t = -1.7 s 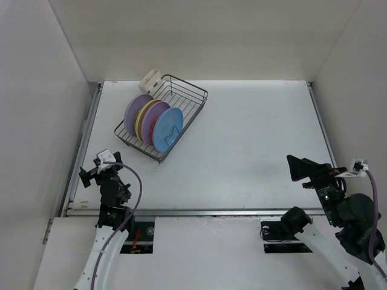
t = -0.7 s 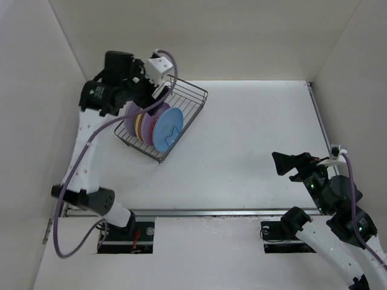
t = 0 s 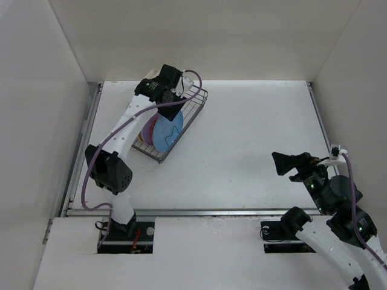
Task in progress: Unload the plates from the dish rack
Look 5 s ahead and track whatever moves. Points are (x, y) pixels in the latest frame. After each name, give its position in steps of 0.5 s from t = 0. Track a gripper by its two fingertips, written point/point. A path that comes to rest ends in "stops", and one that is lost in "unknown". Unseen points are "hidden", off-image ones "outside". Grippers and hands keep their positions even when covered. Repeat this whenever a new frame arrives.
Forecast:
blue plate: (168, 129) (169, 122) (169, 115) (190, 132) (224, 168) (227, 172) stops
small orange plate: (163, 130) (163, 130) (163, 130) (163, 130) (163, 130) (163, 130) (163, 130) (163, 130) (162, 127) (163, 117) (198, 113)
robot's left gripper: (161, 110)/(170, 117) (162, 115)/(164, 116) (158, 103)/(159, 104) (169, 99)/(171, 100) (216, 152)/(217, 153) (214, 148)/(222, 155) (172, 107)/(180, 113) (153, 114)/(161, 119) (159, 125)/(161, 126) (158, 111)/(160, 112) (197, 109)/(199, 110)
robot's right gripper: (274, 152)/(291, 155) (274, 152)/(291, 155) (276, 152)/(292, 155) (276, 152)/(292, 155) (292, 155)/(305, 158) (291, 154)/(304, 158) stops

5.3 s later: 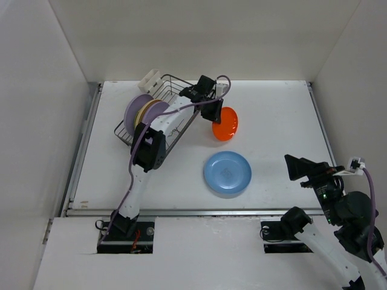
purple plate: (156, 123) (156, 123) (155, 122) (151, 115) (155, 123) stops
yellow plate: (151, 121) (151, 121) (149, 119) (145, 114) (151, 120) stops
robot's left gripper: (219, 122)/(220, 122) (220, 127)/(225, 127) (214, 128)/(223, 128) (193, 127)/(210, 133) (196, 113)/(212, 125) (154, 101)/(162, 107) (147, 104)/(155, 109) (147, 106)/(151, 108) (146, 105)/(160, 113) (149, 104)/(161, 111) (149, 109)/(154, 112)

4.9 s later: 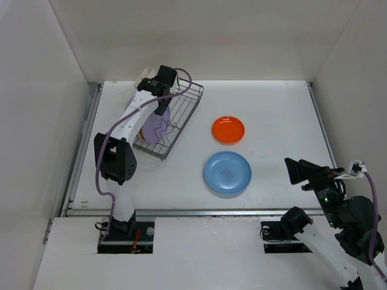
purple plate: (155, 123) (155, 123) (157, 121) (169, 118) (205, 148) (227, 169) (232, 171) (232, 169) (230, 168) (228, 170) (227, 171)
robot's left gripper: (149, 108)/(155, 112) (148, 110)/(149, 111) (150, 107)/(152, 109) (156, 102)/(158, 104) (195, 128)/(196, 130) (221, 154)/(222, 155) (218, 147)/(221, 151) (182, 113)/(200, 128) (140, 111)/(163, 120) stops
robot's right gripper: (287, 158)/(300, 159) (287, 158)/(300, 159) (286, 157)/(300, 159) (283, 156)/(298, 158) (265, 154)/(282, 155) (247, 159)/(263, 157) (252, 159)/(253, 159) (250, 159)/(251, 159) (251, 162)/(252, 163) (241, 166)/(256, 169) (244, 161)/(259, 165)

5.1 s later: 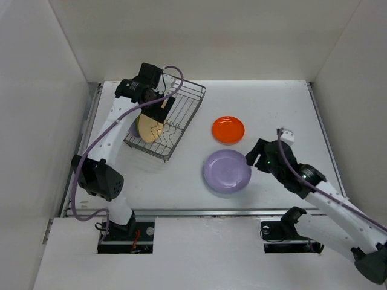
yellow plate: (153, 120) (153, 120) (159, 116) (166, 112) (199, 141) (213, 156) (218, 161) (226, 157) (227, 162) (229, 167) (227, 170)
robot's left gripper: (144, 111)/(161, 120) (144, 110)/(152, 115) (145, 109)/(147, 111) (148, 95)/(151, 97) (194, 133)/(196, 135) (206, 144)/(207, 146) (210, 146)/(211, 148) (197, 131)/(211, 147) (169, 106)/(190, 121) (136, 107)/(159, 118) (125, 113)/(150, 123)
robot's right gripper: (247, 155)/(262, 161) (278, 151)/(292, 156) (277, 155)/(292, 158) (264, 156)/(280, 156) (249, 159)/(265, 157) (242, 162)/(259, 160) (239, 160)/(240, 159) (246, 160)/(247, 160) (247, 167)/(249, 167) (244, 169)/(252, 172) (238, 170)/(257, 176)

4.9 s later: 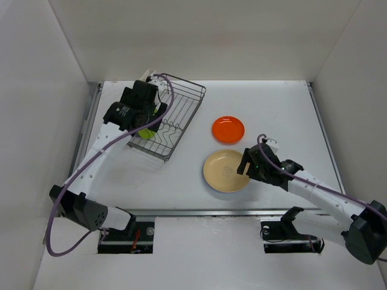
robot's left gripper: (126, 113)/(151, 122) (124, 115)/(149, 125) (124, 115)/(148, 124) (125, 116)/(149, 125) (125, 116)/(149, 125) (125, 116)/(149, 125) (125, 116)/(149, 125) (125, 116)/(149, 126) (125, 117)/(149, 126) (128, 114)/(151, 124) (143, 112)/(152, 117)
robot's right gripper: (239, 170)/(257, 175) (237, 167)/(256, 173) (237, 169)/(254, 175) (236, 167)/(255, 174) (246, 154)/(266, 162) (264, 152)/(283, 157) stops

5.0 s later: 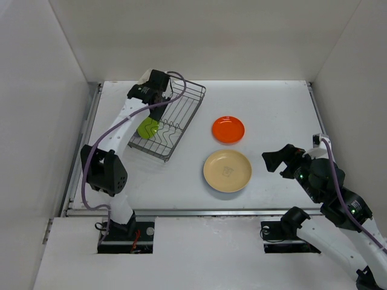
small green plate: (148, 122) (148, 122) (148, 122) (148, 121) (145, 118) (143, 114) (146, 112) (156, 112) (205, 116) (228, 119) (229, 123)
robot's left gripper: (143, 112)/(152, 117) (139, 110)/(150, 116) (139, 116)/(146, 120) (142, 116)/(144, 117) (138, 112)/(139, 112) (136, 108)/(137, 109) (139, 106)/(140, 107) (146, 106)/(148, 107) (197, 109)/(198, 110) (219, 117)/(220, 117) (218, 119)/(223, 120)

